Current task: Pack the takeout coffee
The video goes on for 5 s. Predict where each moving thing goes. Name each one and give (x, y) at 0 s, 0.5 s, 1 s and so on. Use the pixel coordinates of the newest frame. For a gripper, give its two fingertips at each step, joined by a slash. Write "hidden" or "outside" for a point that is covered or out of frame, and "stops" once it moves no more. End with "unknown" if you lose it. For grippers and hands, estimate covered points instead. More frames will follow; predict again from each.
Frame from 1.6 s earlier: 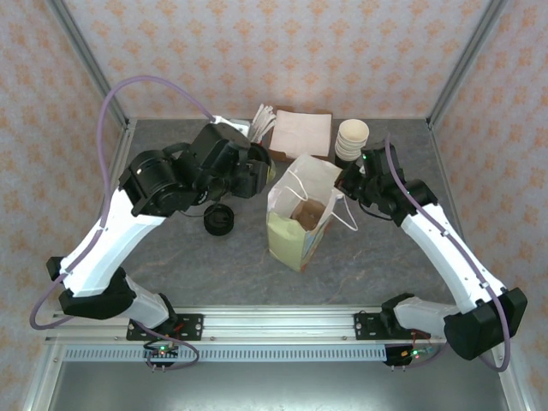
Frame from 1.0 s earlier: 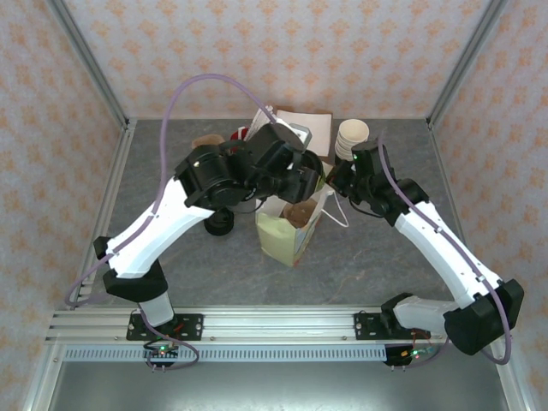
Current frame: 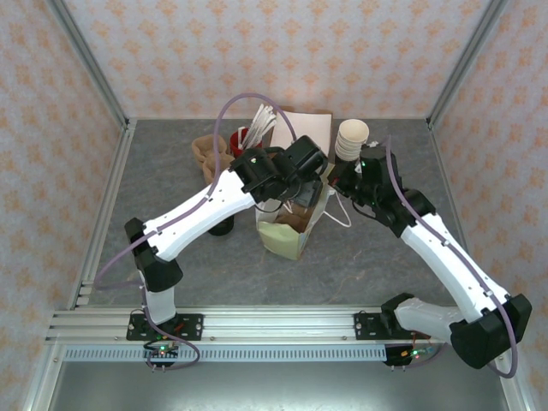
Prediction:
green coffee cup with black lid: (305, 187) hidden hidden hidden hidden hidden hidden hidden hidden (299, 197) (296, 204)
robot's left gripper: (291, 183)/(311, 191) (292, 188)/(311, 196) (290, 185)/(309, 193) (289, 183)/(308, 191) (289, 185)/(307, 194) (289, 188)/(307, 196) (291, 188)/(308, 197) (292, 190)/(309, 198) (290, 186)/(307, 194) (286, 187)/(304, 195) (285, 192)/(303, 200)
robot's right gripper: (331, 173)/(331, 173) (331, 177)/(331, 177) (332, 182)/(332, 182) (329, 185)/(329, 185) (328, 184)/(328, 184) (329, 182)/(329, 182) (330, 184)/(330, 184) (331, 183)/(331, 183) (328, 181)/(328, 181) (327, 181)/(328, 181) (332, 160)/(343, 159)

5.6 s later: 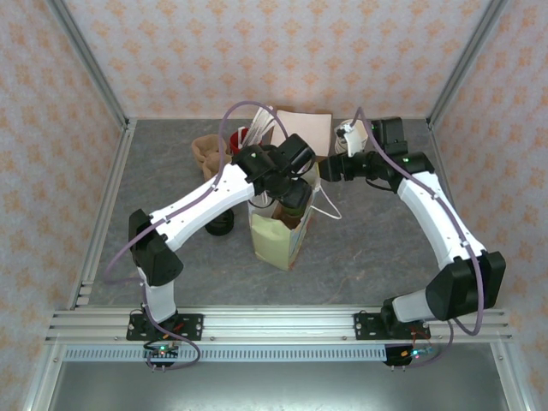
brown pulp cup carrier: (286, 223) (285, 222) (283, 220) (281, 217) (280, 214) (279, 214) (280, 214) (280, 215) (280, 216) (281, 217) hidden
robot's left gripper: (282, 189)/(300, 197) (279, 190)/(297, 197) (273, 190)/(291, 197) (268, 186)/(287, 193) (270, 183)/(289, 190) (275, 183)/(294, 189) (275, 185)/(293, 191) (274, 190)/(292, 196) (274, 193)/(292, 199) (277, 194)/(295, 200) (279, 194)/(297, 200)
robot's right gripper: (317, 168)/(328, 163) (307, 163)/(317, 158) (309, 162)/(309, 162) (306, 165)/(306, 165) (305, 163)/(305, 163) (305, 164)/(305, 164) (305, 164)/(305, 164) (306, 162)/(306, 162) (307, 166)/(307, 166) (308, 167)/(308, 167) (310, 170)/(310, 170)

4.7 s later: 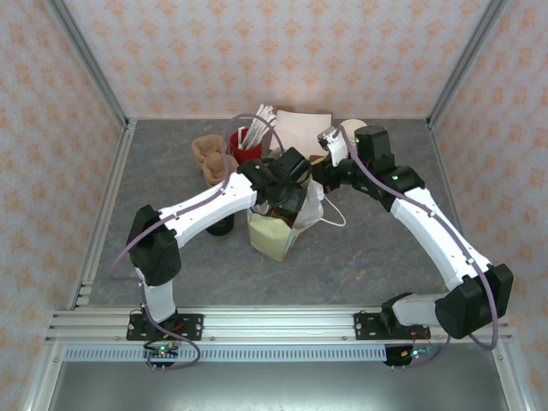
robot's left gripper: (278, 194)/(295, 200) (280, 194)/(297, 200) (283, 195)/(300, 202) (285, 198)/(302, 204) (286, 198)/(303, 204) (283, 197)/(303, 205) (279, 194)/(306, 205) (278, 195)/(305, 206) (279, 198)/(307, 209) (277, 194)/(305, 206) (281, 184)/(309, 195)
robot's right gripper: (308, 168)/(308, 168) (311, 170)/(311, 170) (314, 172)/(314, 172) (314, 176)/(314, 176) (315, 176)/(315, 176) (315, 176)/(315, 176) (316, 176)/(316, 176) (316, 175)/(316, 175) (316, 176)/(316, 176) (321, 178)/(321, 178) (323, 177)/(324, 177)

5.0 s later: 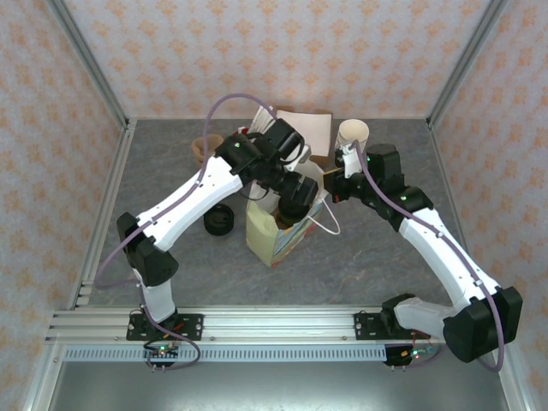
green paper bag: (283, 212) (256, 205) (246, 200) (245, 198) (245, 198) (257, 198) (272, 214) (274, 213) (273, 207) (272, 206) (271, 210)
green coffee cup with black lid: (292, 209) (268, 198) (257, 195) (256, 195) (256, 195) (266, 196) (269, 203) (273, 203) (277, 201) (280, 202) (279, 208)
brown pulp cup carrier: (283, 223) (260, 215) (250, 212) (248, 212) (248, 212) (259, 213) (272, 226) (274, 226) (275, 221) (274, 220) (273, 225)
robot's left gripper: (281, 183)/(309, 195) (282, 158)/(312, 168) (266, 150)/(295, 157) (204, 120)/(237, 114) (196, 125)/(229, 119) (196, 137)/(229, 132) (198, 143)/(230, 139) (199, 148)/(231, 144) (211, 146)/(242, 141) (222, 136)/(248, 132) (226, 129)/(248, 127)
robot's right gripper: (323, 177)/(324, 177) (326, 161)/(344, 160) (331, 158)/(345, 168) (277, 168)/(295, 177) (265, 180)/(282, 186) (283, 183)/(283, 183) (299, 197)/(299, 197) (301, 200)/(301, 200) (306, 192)/(306, 192) (301, 192)/(301, 192) (295, 190)/(308, 190)

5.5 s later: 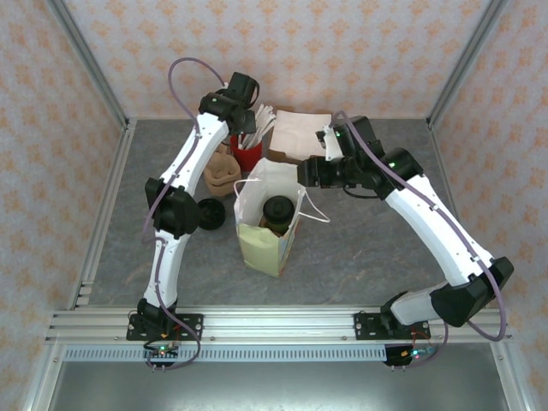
white wrapped straw: (240, 142) (239, 141) (238, 139) (236, 130) (238, 148) (247, 178) (254, 203) (256, 211) stops
robot's left gripper: (230, 127)/(246, 125) (235, 125)/(241, 125) (235, 120)/(236, 120) (229, 101)/(230, 101) (214, 124)/(214, 124) (237, 156)/(237, 156) (246, 187)/(246, 187) (247, 192)/(259, 203) (230, 196)/(243, 207) (217, 202)/(229, 211) (214, 206)/(226, 214)
robot's right gripper: (300, 175)/(315, 175) (321, 154)/(336, 156) (325, 130)/(340, 130) (317, 124)/(331, 127) (310, 127)/(324, 130) (299, 127)/(312, 128) (292, 131)/(307, 131) (291, 134)/(309, 134) (290, 135)/(310, 135) (298, 141)/(318, 141) (298, 140)/(316, 141)

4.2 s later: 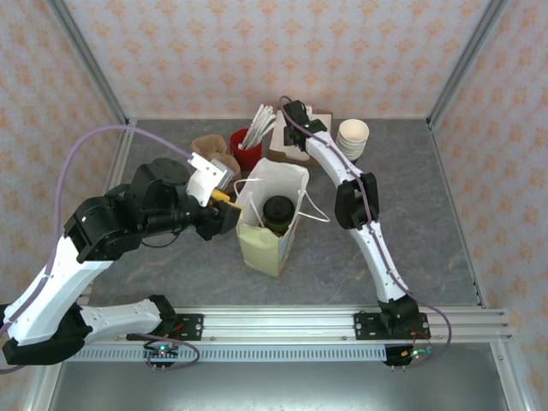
white paper napkin: (301, 134) (301, 134) (301, 134) (301, 134) (303, 124) (308, 92) (307, 81) (286, 144) (264, 177) (268, 182) (274, 187)
robot's left gripper: (229, 199)/(241, 209) (215, 204)/(227, 213) (212, 206)/(225, 214) (212, 206)/(225, 214) (212, 206)/(225, 214) (210, 204)/(225, 212) (207, 193)/(231, 198) (217, 191)/(240, 197) stops
robot's right gripper: (293, 137)/(313, 137) (297, 140)/(318, 140) (299, 141)/(312, 141) (301, 140)/(306, 140) (302, 131)/(303, 131) (305, 93)/(306, 93) (324, 84)/(324, 84) (305, 153)/(305, 153) (280, 180)/(280, 180) (282, 194)/(282, 194) (288, 197)/(291, 198)

